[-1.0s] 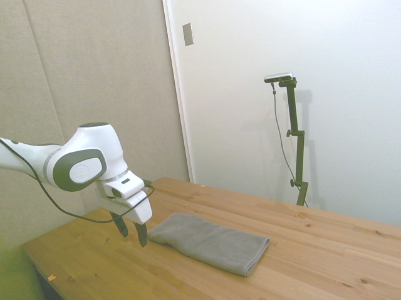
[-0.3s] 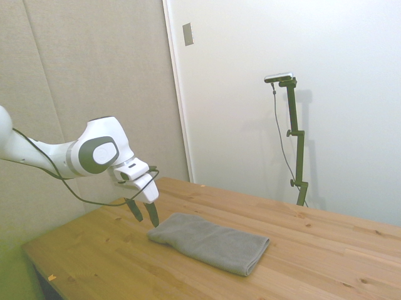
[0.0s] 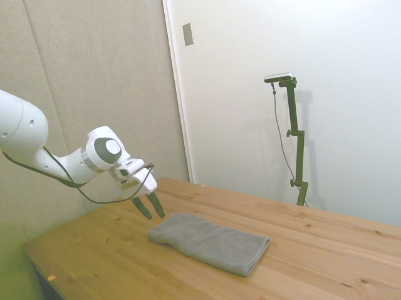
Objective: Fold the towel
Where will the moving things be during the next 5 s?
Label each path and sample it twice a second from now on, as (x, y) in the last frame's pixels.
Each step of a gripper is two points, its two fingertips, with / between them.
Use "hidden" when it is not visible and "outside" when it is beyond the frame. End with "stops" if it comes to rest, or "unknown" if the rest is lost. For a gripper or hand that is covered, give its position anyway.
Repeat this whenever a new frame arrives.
gray towel: (211, 243) (211, 243) (211, 243) (211, 243) (211, 243) (211, 243) (212, 242) (211, 236) (218, 236) (232, 239) (241, 244)
gripper: (162, 216)/(151, 217) (155, 216)/(147, 222) (160, 220)/(152, 226) (167, 221)/(160, 227) (167, 223)/(161, 228) (166, 226)/(163, 228) (167, 223)/(166, 224) (170, 203)/(170, 203) (201, 201)/(201, 201) (224, 207)/(224, 207) (234, 212)/(234, 212)

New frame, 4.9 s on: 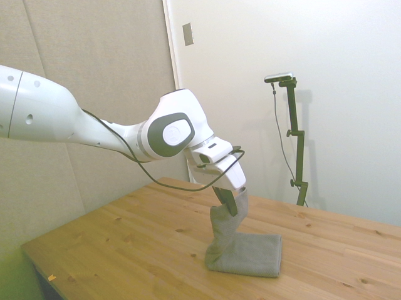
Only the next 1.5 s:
gray towel: (239, 242) (247, 249) (254, 247) (253, 253)
gripper: (234, 213)/(234, 213) (251, 226)/(251, 226) (257, 222)/(257, 222) (259, 224)/(252, 220)

